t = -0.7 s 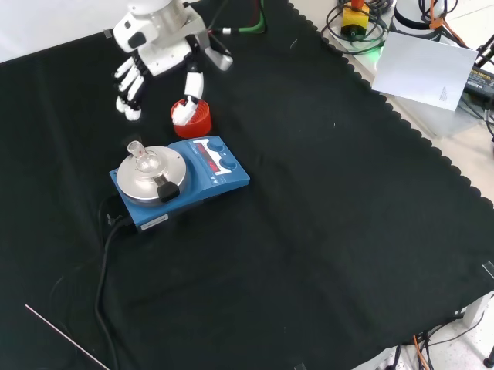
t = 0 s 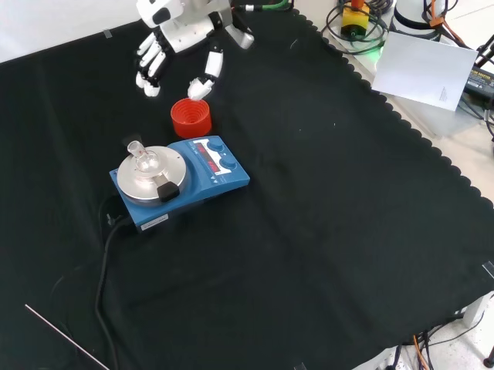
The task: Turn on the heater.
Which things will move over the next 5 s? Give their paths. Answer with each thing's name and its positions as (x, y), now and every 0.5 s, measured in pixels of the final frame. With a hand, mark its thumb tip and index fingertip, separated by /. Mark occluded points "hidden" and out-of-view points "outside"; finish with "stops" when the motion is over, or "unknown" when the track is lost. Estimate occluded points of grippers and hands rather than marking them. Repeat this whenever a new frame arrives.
white five-fingered robot hand: (193, 96)/(152, 93) (204, 93)/(165, 95) (215, 90)/(178, 98) (225, 89)/(189, 103) (232, 99)/(193, 119) (241, 103)/(203, 124) (252, 107)/(216, 130) (256, 112)/(221, 138) (259, 116)/(225, 143) (261, 120)/(228, 148) (261, 124)/(228, 152)

